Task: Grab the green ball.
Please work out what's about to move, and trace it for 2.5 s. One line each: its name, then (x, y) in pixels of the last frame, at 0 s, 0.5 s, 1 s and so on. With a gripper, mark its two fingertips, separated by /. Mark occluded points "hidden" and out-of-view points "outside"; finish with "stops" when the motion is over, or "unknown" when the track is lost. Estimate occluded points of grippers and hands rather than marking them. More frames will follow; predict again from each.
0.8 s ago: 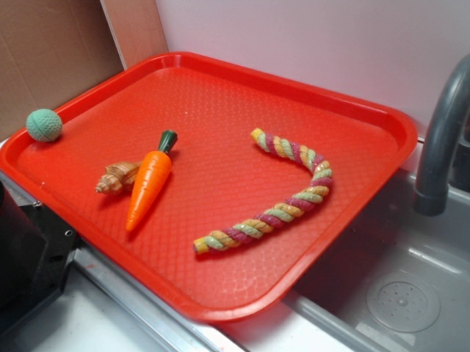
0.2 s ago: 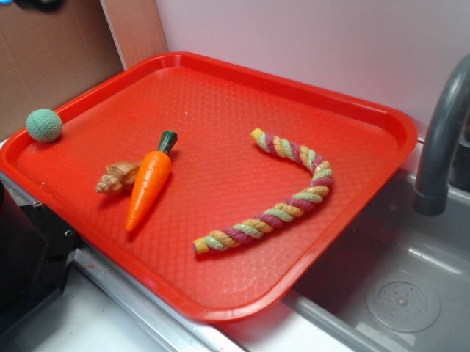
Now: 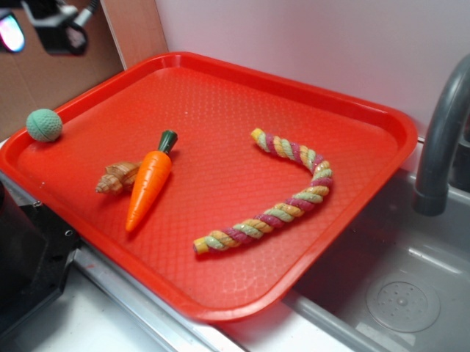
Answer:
green dimpled ball: (44, 125) (44, 125) (43, 129) (41, 131) (40, 89) (43, 33)
robot's right gripper: (23, 42)/(73, 44) (12, 93)/(67, 80) (28, 124)/(79, 114) (34, 136)/(71, 133) (30, 90)/(55, 91) (49, 34)/(68, 36)

